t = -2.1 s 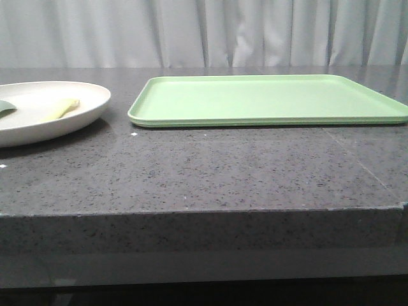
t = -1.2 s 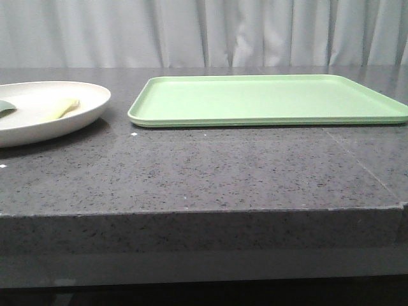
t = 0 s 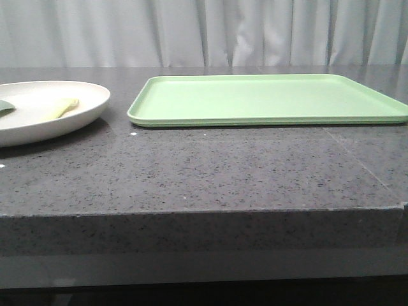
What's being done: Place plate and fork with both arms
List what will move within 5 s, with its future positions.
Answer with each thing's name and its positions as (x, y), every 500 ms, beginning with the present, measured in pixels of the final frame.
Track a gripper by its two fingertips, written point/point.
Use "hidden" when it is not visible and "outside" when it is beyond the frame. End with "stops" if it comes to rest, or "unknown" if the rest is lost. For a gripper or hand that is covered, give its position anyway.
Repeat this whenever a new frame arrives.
cream round plate: (46, 112) (46, 112) (46, 112) (46, 112) (46, 112) (46, 112) (45, 112) (44, 111) (45, 92) (49, 61) (95, 53)
yellow plastic fork: (60, 110) (60, 110) (60, 110) (60, 110) (60, 110) (60, 110) (59, 110) (55, 111) (59, 92) (70, 58) (118, 50)
grey-green spoon: (5, 107) (5, 107) (5, 107) (5, 107) (5, 107) (5, 107) (4, 106) (3, 104) (5, 87) (8, 60) (56, 54)

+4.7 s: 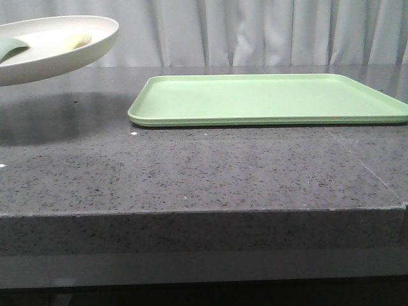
cream round plate: (51, 49) (123, 55) (194, 61) (254, 67) (256, 76) (259, 85) (261, 91) stops
yellow plastic fork: (74, 45) (146, 53) (217, 61) (276, 70) (279, 78) (281, 86) (282, 92) stops
grey-green spoon: (10, 49) (84, 57) (159, 64) (221, 71) (224, 78) (227, 85) (228, 89) stops
robot's left gripper: outside (39, 3)/(40, 2) (138, 45)/(139, 44) (175, 58)/(176, 57) (181, 77)/(183, 76) (182, 77)/(185, 75) (178, 80)/(191, 70) (150, 23)/(165, 13) outside outside outside

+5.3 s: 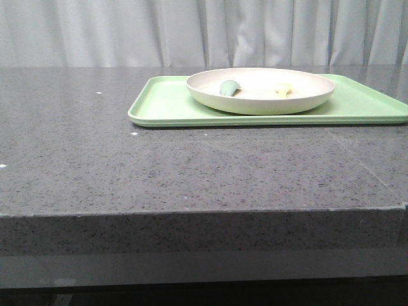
yellow plastic fork: (282, 92) (282, 92) (282, 92) (282, 92) (282, 92) (278, 91) (274, 91) (280, 79) (299, 50) (345, 47) (352, 77)
robot's right gripper: outside outside (298, 41)/(336, 51) (266, 87)/(301, 94) (264, 102)/(299, 108) (274, 107)/(299, 111) (283, 110)/(294, 112) (285, 107)/(292, 108) (301, 68)/(308, 69) (375, 57)/(384, 57) (367, 92)/(375, 92)

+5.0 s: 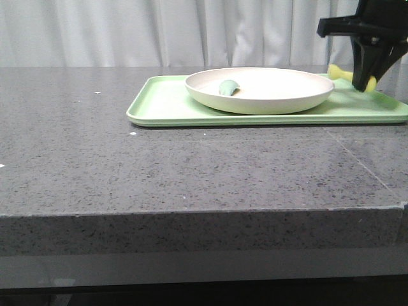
yellow plastic fork: (353, 78) (351, 90) (351, 90) (353, 94) (355, 98) stops
robot's right gripper: (367, 93)/(375, 94) (366, 105)/(374, 105) (367, 105)/(375, 105) (365, 107)/(381, 107) (368, 72)/(383, 72) (395, 14)/(395, 14) outside outside outside stops

